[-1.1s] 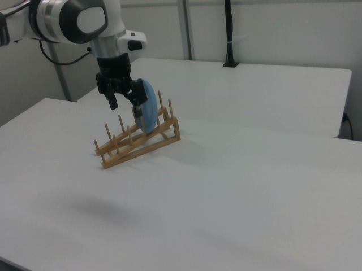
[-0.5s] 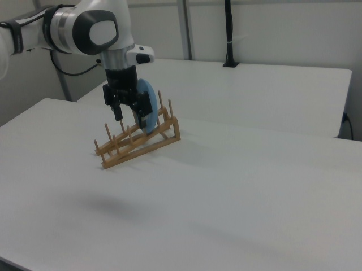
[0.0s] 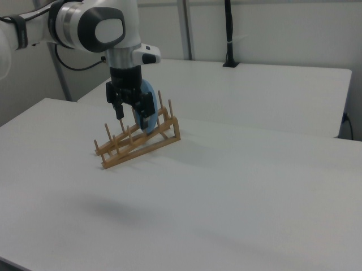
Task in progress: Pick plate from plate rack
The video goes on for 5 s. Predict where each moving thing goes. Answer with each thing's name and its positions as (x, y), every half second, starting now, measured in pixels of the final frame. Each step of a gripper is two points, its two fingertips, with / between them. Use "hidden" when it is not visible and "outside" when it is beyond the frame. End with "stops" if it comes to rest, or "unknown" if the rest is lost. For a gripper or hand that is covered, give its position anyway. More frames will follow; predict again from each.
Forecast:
blue plate: (146, 106) (146, 106) (146, 106) (146, 106) (146, 106) (146, 106) (146, 106) (147, 106) (147, 106) (147, 105) (146, 97)
gripper: (145, 128)/(122, 119) (152, 106)/(124, 103) (164, 72)/(138, 79) (164, 68)/(143, 79) (160, 77)/(144, 88) (155, 78)/(144, 88) (155, 80)/(150, 86) (155, 80)/(151, 85) (153, 81)/(150, 85) (152, 82)/(151, 84) (151, 76)/(150, 78)

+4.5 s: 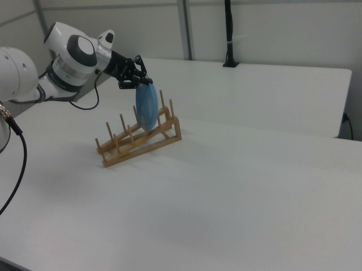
blue plate: (147, 105) (146, 97) (145, 89) (144, 81) (143, 73) (145, 90) (148, 123) (152, 154) (157, 173) (158, 178) (158, 179)
gripper: (152, 82)/(151, 84) (151, 76)/(150, 77) (150, 66)/(149, 68) (155, 59)/(153, 61) (157, 53)/(156, 54) (153, 77)/(151, 77) (171, 127)/(169, 126) (178, 163)/(177, 162) (184, 180)/(182, 179) (184, 188)/(181, 186) (195, 186)/(177, 175)

